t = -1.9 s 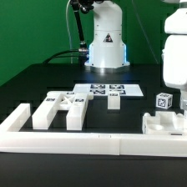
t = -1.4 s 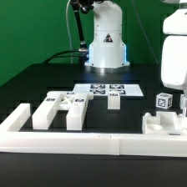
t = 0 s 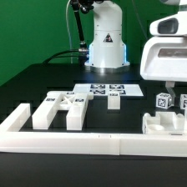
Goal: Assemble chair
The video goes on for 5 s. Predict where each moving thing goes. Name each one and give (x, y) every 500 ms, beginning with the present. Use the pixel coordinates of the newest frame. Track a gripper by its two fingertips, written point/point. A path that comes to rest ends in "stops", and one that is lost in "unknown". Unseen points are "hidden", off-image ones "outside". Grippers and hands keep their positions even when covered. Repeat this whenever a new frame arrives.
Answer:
gripper: (181, 105)/outside (182, 107)/outside outside outside outside outside outside (185, 106)/outside outside outside outside

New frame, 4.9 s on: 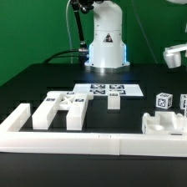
white chair seat: (169, 127) (169, 128) (169, 127) (170, 127) (168, 125) (166, 125) stops
gripper: outside outside outside outside outside (180, 104)/outside (169, 102)/outside (159, 88)/outside (155, 85)/outside (139, 78)/(172, 83) (136, 79)/(169, 83)

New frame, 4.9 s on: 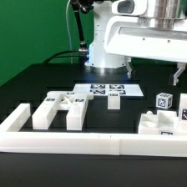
gripper: (136, 79)/(169, 83) (117, 77)/(148, 81) (114, 78)/(144, 82) (99, 78)/(128, 82) (100, 81)/(128, 84) (101, 82)/(129, 83) (104, 85)/(131, 85) (101, 86)/(128, 86) (100, 91)/(127, 92) (101, 98)/(127, 99) (104, 100)/(123, 100)

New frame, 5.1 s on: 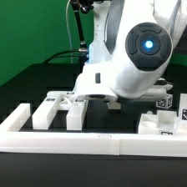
white chair leg: (114, 100) (115, 99) (115, 98) (118, 82) (121, 80) (123, 79) (127, 78) (133, 82) (147, 89) (151, 96) (153, 101)
gripper: (105, 100)/(123, 101) (109, 100)/(120, 100) (110, 97)/(121, 97) (113, 79)/(125, 79) (114, 80)/(127, 80) (116, 70)/(131, 70) (118, 66)/(133, 66) (119, 65)/(135, 66) (142, 75)/(158, 75) (142, 78)/(158, 78) (145, 87)/(161, 87)

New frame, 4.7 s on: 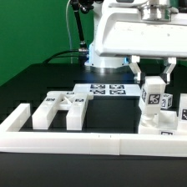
white chair seat: (165, 126) (167, 126) (168, 125) (165, 125) (160, 124) (155, 124) (155, 124) (158, 124) stops
white chair leg: (185, 112) (185, 112) (185, 111) (184, 111) (180, 111) (175, 110) (175, 110) (178, 110) stops
white chair leg: (152, 99) (154, 103) (157, 107) (154, 107) (149, 106) (143, 105) (142, 105) (145, 106) stops
gripper: (144, 83)/(160, 84) (146, 90)/(162, 90) (150, 91)/(165, 92) (153, 92)/(169, 92) (153, 92)/(168, 93) (137, 90)/(152, 92) (136, 93)/(152, 93) (127, 92)/(162, 94) (129, 81)/(165, 83) (129, 81)/(165, 82) (130, 84)/(166, 83)

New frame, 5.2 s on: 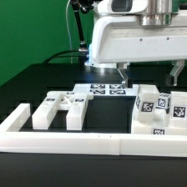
white chair seat: (159, 124) (159, 124) (156, 124) (156, 124) (161, 125) (165, 125) (168, 126) stops
white chair leg: (179, 110) (179, 110) (176, 110) (176, 110) (181, 111) (184, 111) (185, 111) stops
white chair leg: (146, 106) (146, 106) (144, 106) (143, 106) (146, 105) (149, 106) (153, 107) (155, 108) stops
gripper: (131, 87)/(167, 85) (129, 91)/(164, 89) (125, 92)/(160, 90) (135, 92)/(151, 91) (137, 89)/(154, 90) (145, 90)/(160, 92) (149, 91)/(161, 94) (161, 93)/(168, 97) (157, 92)/(172, 98) (149, 92)/(179, 97) (141, 93)/(179, 94)

